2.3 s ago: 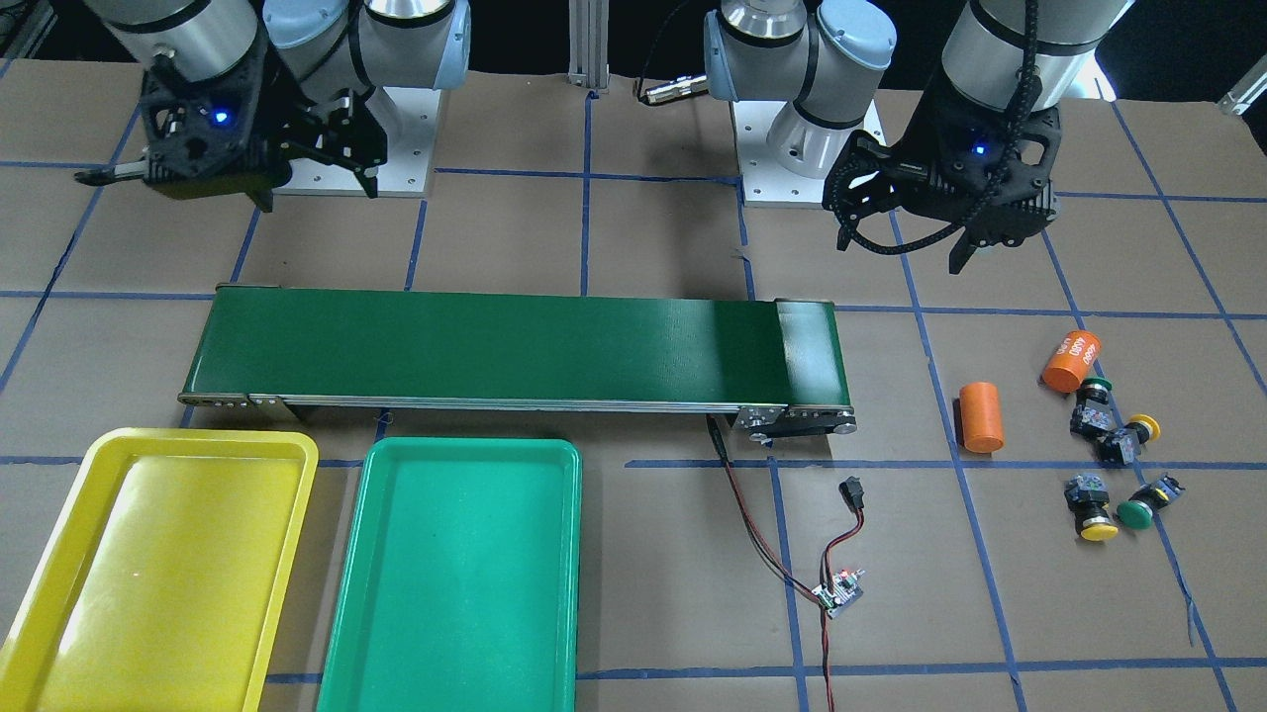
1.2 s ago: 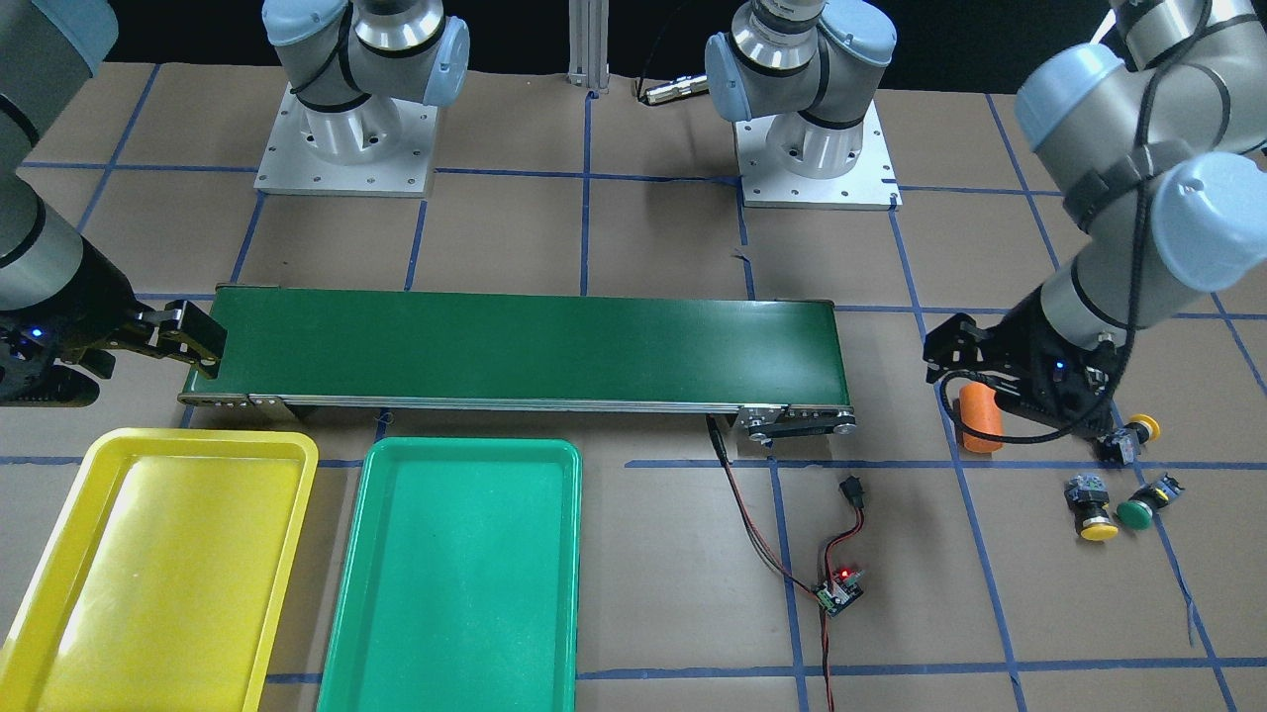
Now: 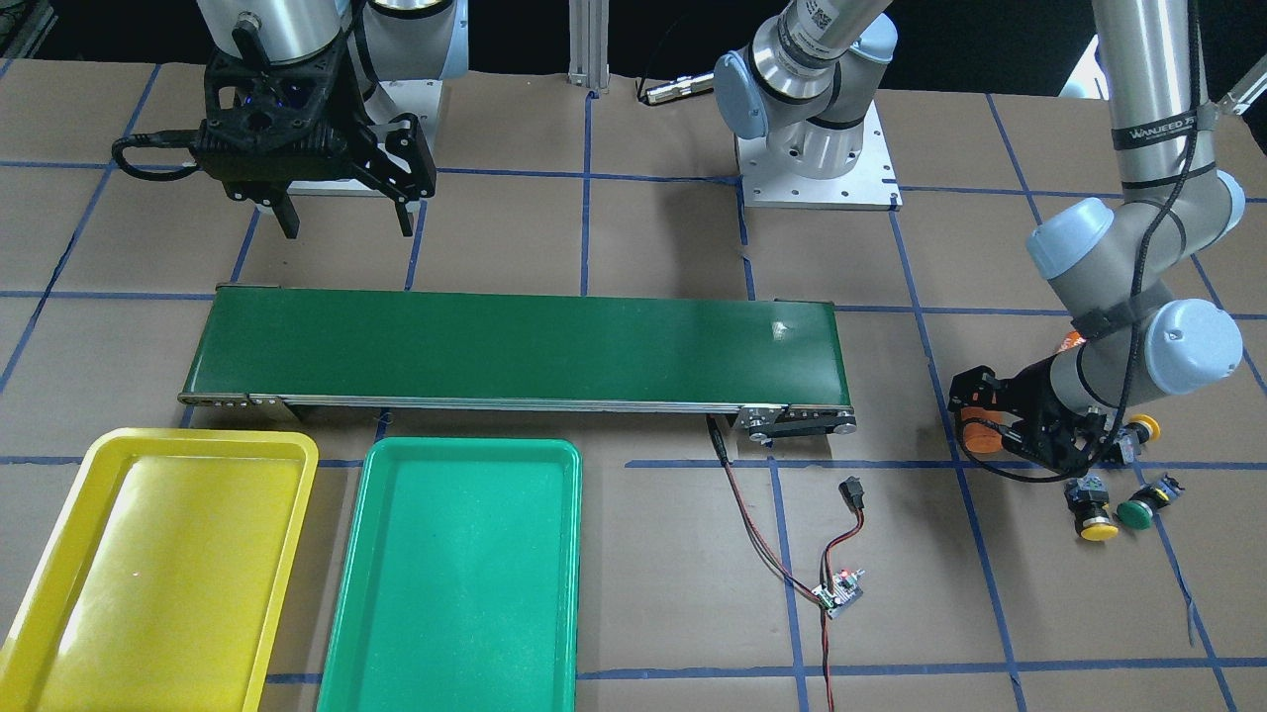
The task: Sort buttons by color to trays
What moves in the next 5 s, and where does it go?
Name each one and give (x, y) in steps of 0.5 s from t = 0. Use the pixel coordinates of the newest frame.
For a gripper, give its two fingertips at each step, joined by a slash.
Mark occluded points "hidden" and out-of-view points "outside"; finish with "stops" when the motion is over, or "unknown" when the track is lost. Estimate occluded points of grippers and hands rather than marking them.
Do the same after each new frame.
plain orange cylinder: (980, 415) (912, 396) (846, 377) (802, 364) (761, 353) (740, 343) (719, 333) (705, 331) (693, 332) (680, 332) (667, 332)
orange cylinder with white print: (1071, 358) (1071, 358) (1071, 358) (1071, 358) (1071, 358) (1071, 358) (1071, 358) (1071, 360) (1071, 362) (1059, 357) (970, 353)
robot's left gripper: (1007, 431)/(950, 405) (971, 417)/(938, 400) (859, 373)/(831, 345) (795, 344)/(772, 315) (836, 366)/(790, 313) (1018, 373)/(953, 330) (1116, 349)/(1054, 322) (1113, 356)/(1057, 331) (1087, 369)/(1039, 344) (1077, 364)/(1046, 347) (969, 378)/(939, 349)

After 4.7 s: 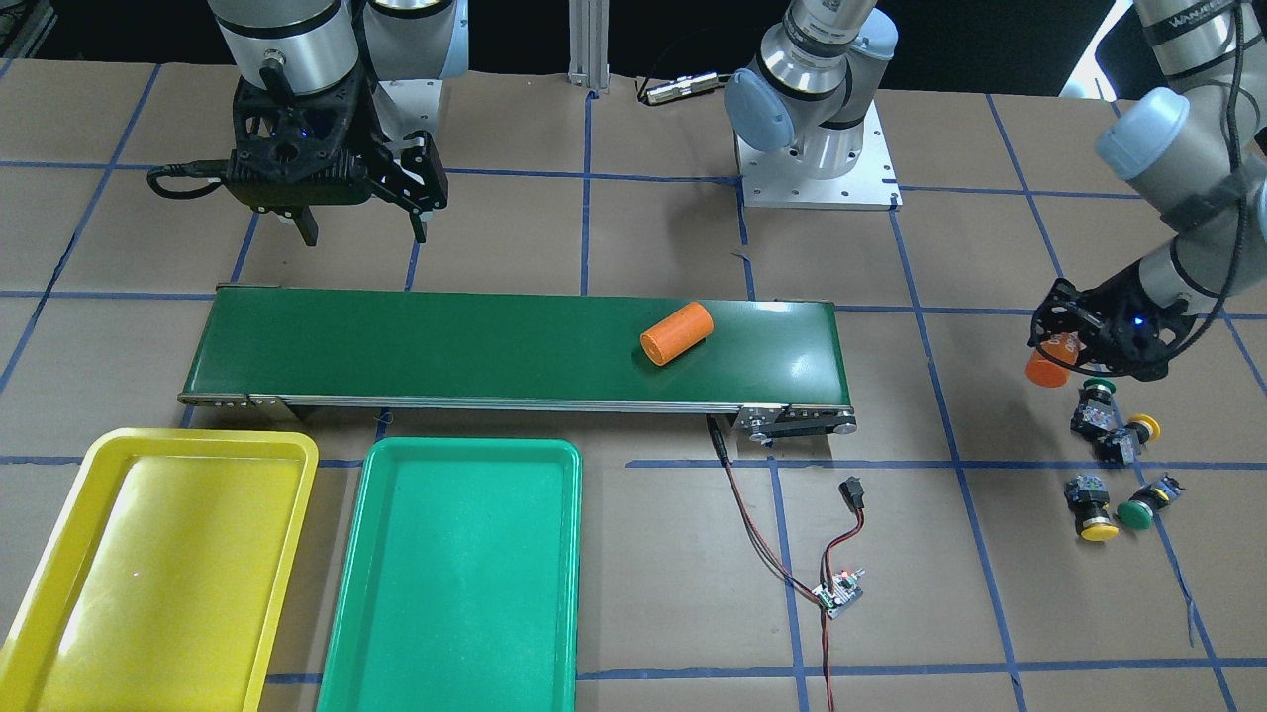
plain orange cylinder: (675, 332) (663, 332) (650, 332) (635, 331) (620, 331) (612, 337) (604, 342) (588, 340) (572, 339) (558, 338) (544, 337)
orange cylinder with white print: (1055, 356) (925, 352) (799, 347) (740, 335) (689, 326) (690, 337) (691, 348) (669, 341) (645, 334) (632, 334) (621, 336)
yellow push button: (1089, 506) (1089, 506) (1089, 506) (1089, 506) (1089, 506) (1089, 506) (1089, 506) (1007, 455) (920, 401) (855, 375) (796, 358)
robot's left gripper: (1058, 366)/(1026, 345) (906, 376)/(880, 344) (805, 357)/(774, 323) (846, 366)/(789, 317) (1038, 415)/(966, 379) (1139, 505)/(1066, 476) (1114, 530)/(1049, 507) (1078, 513)/(1049, 504) (967, 432)/(942, 424) (821, 350)/(796, 341) (810, 359)/(756, 340)

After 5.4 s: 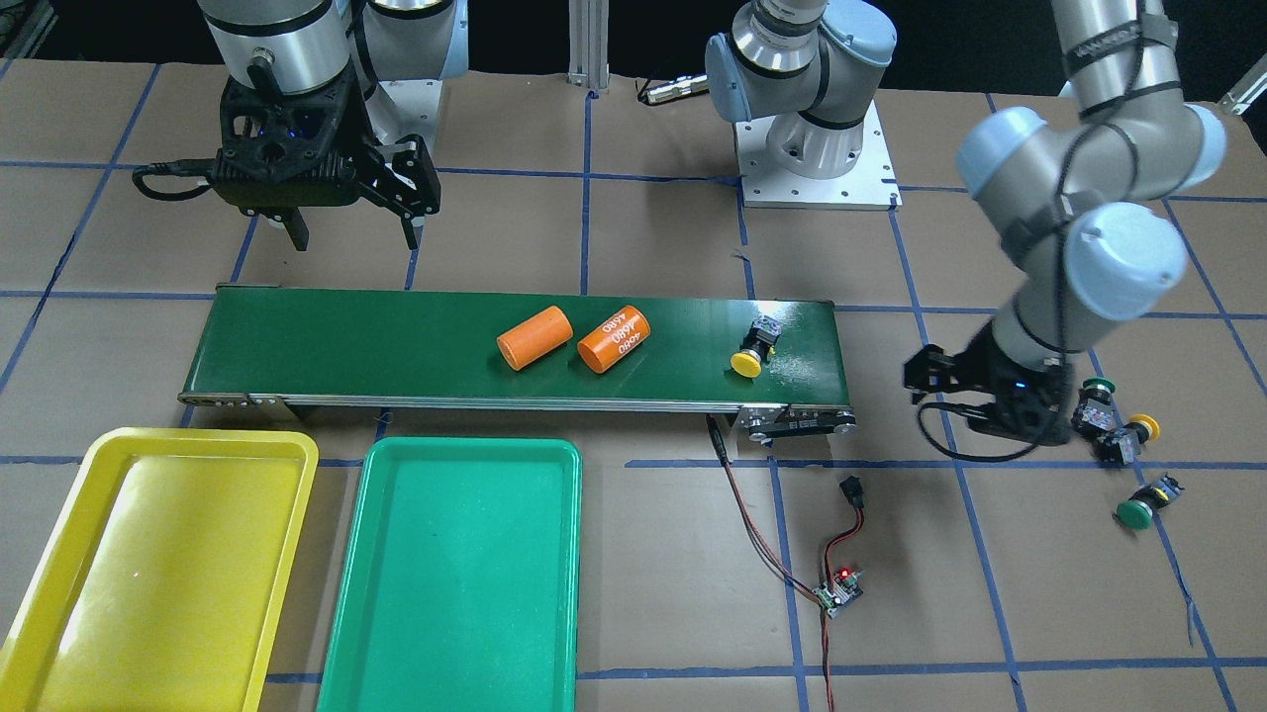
plain orange cylinder: (535, 336) (520, 336) (506, 336) (493, 336) (481, 336) (462, 336) (443, 336) (425, 336) (409, 336) (393, 334) (379, 334)
orange cylinder with white print: (614, 338) (599, 339) (585, 340) (572, 340) (562, 338) (544, 338) (526, 338) (508, 338) (493, 338) (476, 336) (462, 336)
yellow push button: (754, 346) (741, 346) (727, 346) (714, 345) (702, 344) (685, 344) (668, 344) (651, 344) (635, 344) (621, 344) (606, 342)
green push button: (1148, 500) (1148, 500) (1148, 500) (1134, 492) (1106, 475) (983, 429) (846, 380) (758, 350) (742, 350) (728, 350) (713, 348)
robot's left gripper: (989, 412)/(914, 397) (1169, 483)/(1094, 459) (1190, 515)/(1119, 483) (1166, 514)/(1123, 490) (1051, 452)/(1026, 444) (869, 362)/(845, 359) (812, 349)/(770, 345) (1009, 406)/(933, 396) (1162, 456)/(1086, 441) (1170, 444)/(1105, 442) (1173, 442)/(1109, 440)
robot's right gripper: (411, 247)/(311, 248) (409, 273)/(310, 274) (414, 290)/(316, 292) (407, 278)/(306, 280) (383, 255)/(282, 254) (235, 254)/(127, 260) (152, 267)/(44, 280) (201, 263)/(105, 285) (264, 246)/(188, 288) (289, 246)/(233, 301) (290, 253)/(236, 309)

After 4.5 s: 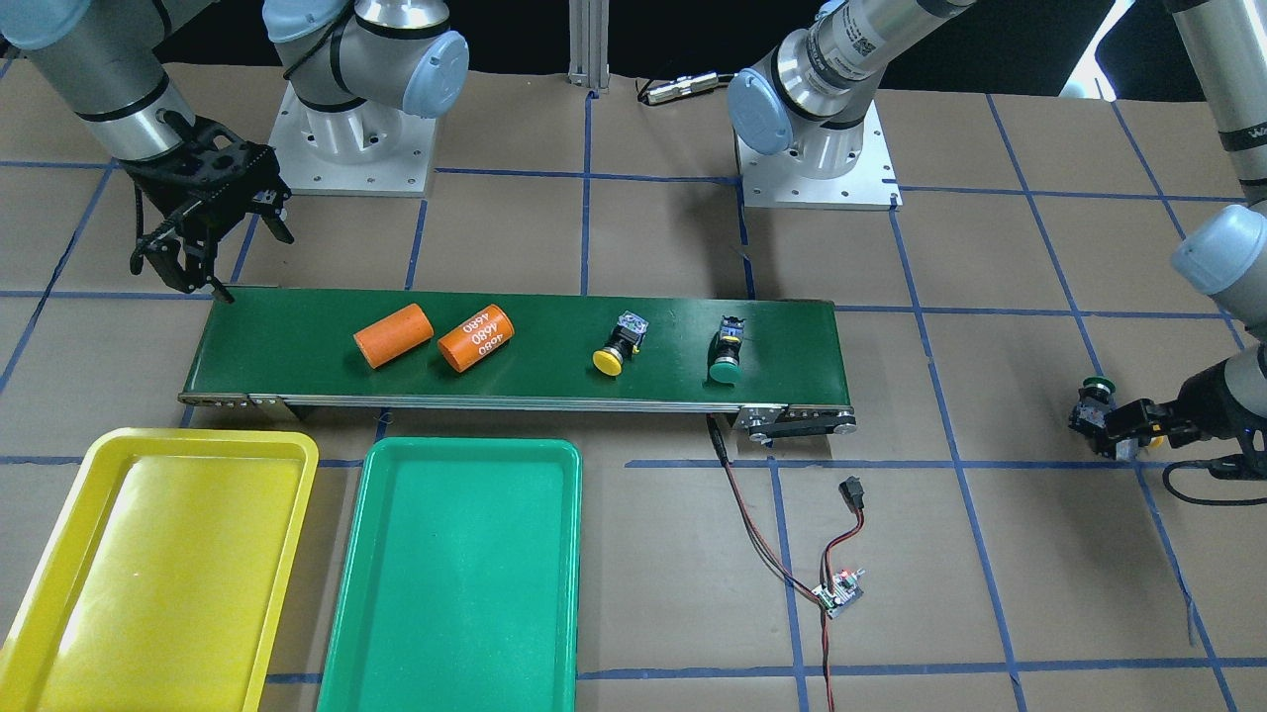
plain orange cylinder: (392, 334) (378, 334) (362, 334) (347, 334) (331, 334) (316, 335) (300, 336) (285, 336) (271, 334) (255, 334) (240, 335)
orange cylinder with white print: (475, 336) (461, 336) (446, 336) (430, 336) (414, 336) (399, 336) (383, 335) (368, 335) (352, 336) (338, 335) (323, 334)
yellow push button: (620, 344) (605, 342) (590, 342) (575, 342) (560, 342) (545, 342) (530, 341) (515, 340) (500, 340) (486, 340) (464, 344)
green push button: (726, 350) (712, 348) (697, 348) (682, 348) (667, 348) (652, 348) (637, 348) (622, 348) (609, 348) (595, 347) (581, 346)
yellow push button: (1134, 441) (1134, 441) (1142, 442) (1151, 443) (1068, 422) (951, 396) (844, 379) (810, 372) (811, 370) (801, 370) (787, 370)
robot's left gripper: (1167, 444)/(1103, 442) (1174, 441)/(1111, 440) (1166, 440)/(1106, 439) (1163, 440)/(1108, 440) (1149, 423)/(1094, 421) (922, 380)/(863, 377) (822, 359)/(765, 351) (952, 382)/(883, 379) (1082, 407)/(1012, 406) (1177, 431)/(1111, 421) (1120, 421)/(1063, 400)
robot's right gripper: (289, 246)/(233, 301) (290, 254)/(236, 310) (299, 263)/(234, 311) (306, 272)/(232, 307) (332, 280)/(257, 305) (383, 289)/(309, 306) (367, 301)/(291, 301) (396, 304)/(321, 304) (459, 322)/(386, 321) (487, 333)/(416, 330) (498, 345)/(430, 343)

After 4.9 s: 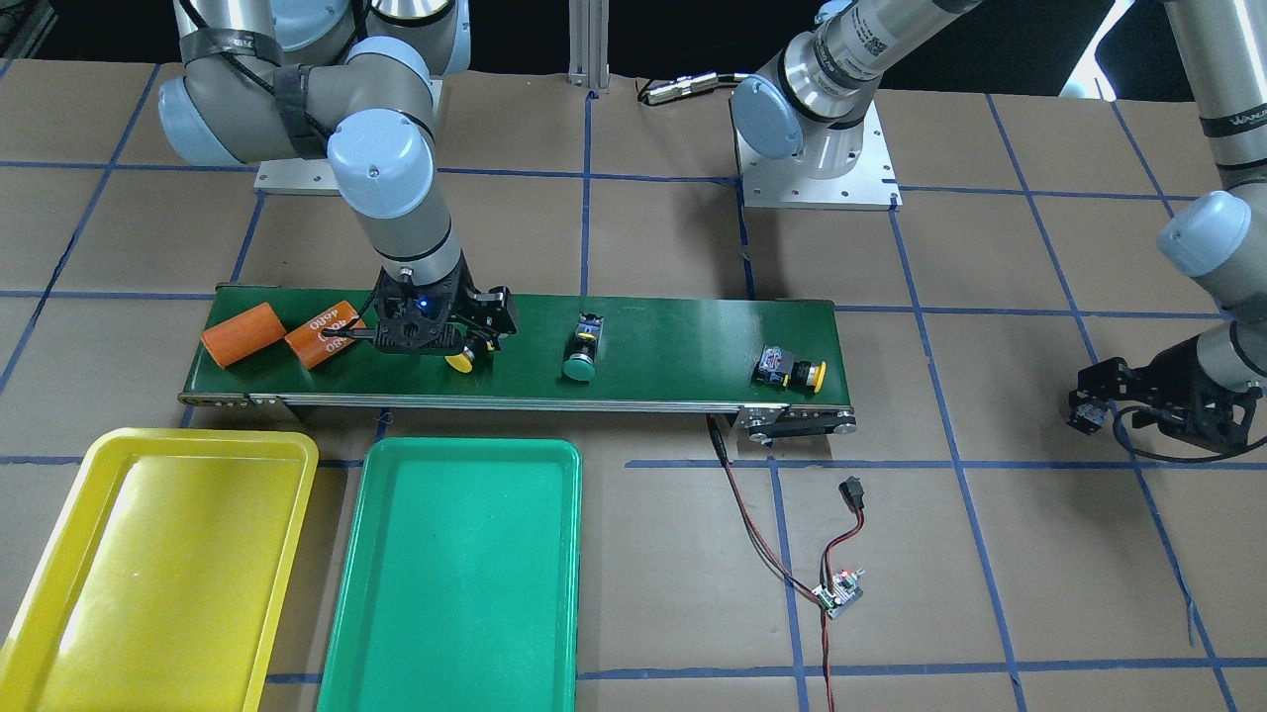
plain orange cylinder: (241, 334) (229, 339) (217, 345) (204, 350) (193, 353) (152, 362) (92, 375) (59, 394) (37, 408) stops
orange cylinder with white print: (325, 334) (313, 336) (301, 338) (289, 340) (276, 342) (259, 341) (239, 338) (225, 338) (211, 338) (194, 338) (155, 347)
yellow push button: (473, 340) (387, 381) (302, 421) (216, 462) (193, 534) (170, 567) (148, 573) stops
green push button: (582, 346) (568, 346) (553, 346) (539, 346) (527, 345) (513, 344) (496, 344) (482, 344) (469, 351) (456, 374) (452, 427)
yellow push button: (788, 370) (774, 369) (760, 369) (747, 368) (735, 368) (720, 369) (704, 370) (689, 369) (675, 368) (662, 368) (647, 367)
green push button: (1091, 403) (1019, 391) (947, 379) (875, 366) (815, 360) (786, 359) (776, 360) (762, 360) (748, 360) (735, 360) (721, 360)
robot's left gripper: (1128, 423)/(1070, 403) (1109, 430)/(1064, 409) (1050, 416)/(1022, 402) (898, 391)/(866, 381) (807, 373)/(777, 366) (853, 377)/(796, 368) (894, 353)/(815, 341) (921, 302)/(831, 288) (943, 291)/(849, 278) (944, 290)/(850, 278) (949, 300)/(854, 287)
robot's right gripper: (498, 345)/(430, 343) (475, 351)/(442, 350) (417, 376)/(385, 375) (255, 457)/(219, 460) (188, 503)/(138, 509) (279, 443)/(188, 454) (408, 357)/(329, 361) (492, 335)/(420, 335) (499, 339)/(439, 339) (474, 361)/(449, 362) (458, 445)/(428, 446)

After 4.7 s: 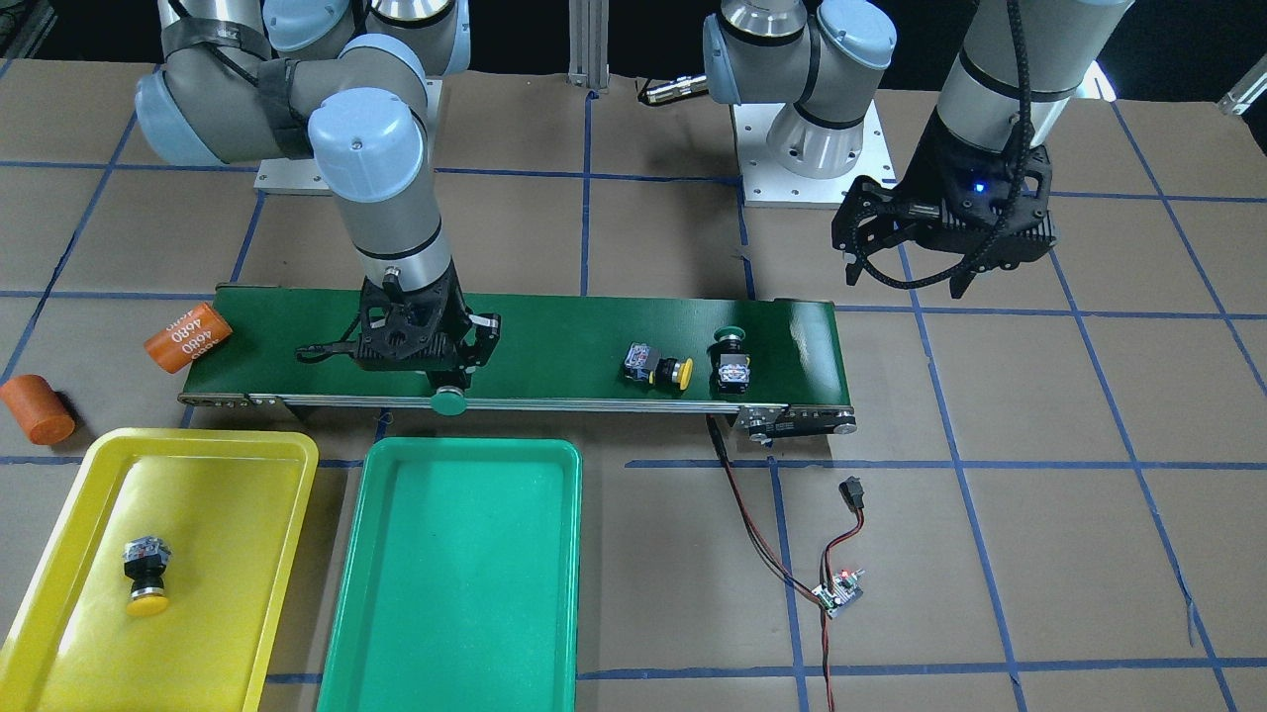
orange cylinder with white print: (188, 338) (137, 351) (86, 364) (48, 374) stops
green push button: (451, 382) (453, 451) (454, 520) (455, 572) stops
yellow push button: (657, 368) (642, 367) (627, 366) (612, 366) (597, 366) (582, 366) (566, 365) (551, 364) (542, 364) (527, 364) (510, 364)
green push button: (731, 360) (715, 360) (700, 360) (685, 360) (670, 359) (655, 358) (640, 358) (626, 358) (617, 356) (602, 356) (583, 356)
robot's left gripper: (947, 293)/(852, 280) (950, 301)/(855, 289) (952, 302)/(857, 290) (951, 298)/(857, 289) (942, 296)/(850, 287) (929, 293)/(839, 284) (917, 301)/(828, 290) (925, 289)/(834, 281) (936, 267)/(842, 260) (918, 265)/(824, 257) (918, 259)/(825, 251)
robot's right gripper: (467, 384)/(441, 385) (455, 469)/(424, 470) (456, 482)/(393, 484) (461, 458)/(367, 459) (409, 369)/(327, 371) (407, 315)/(334, 324) (410, 297)/(347, 333) (383, 295)/(346, 351) (388, 303)/(362, 363) (434, 314)/(419, 375) (478, 315)/(469, 374)

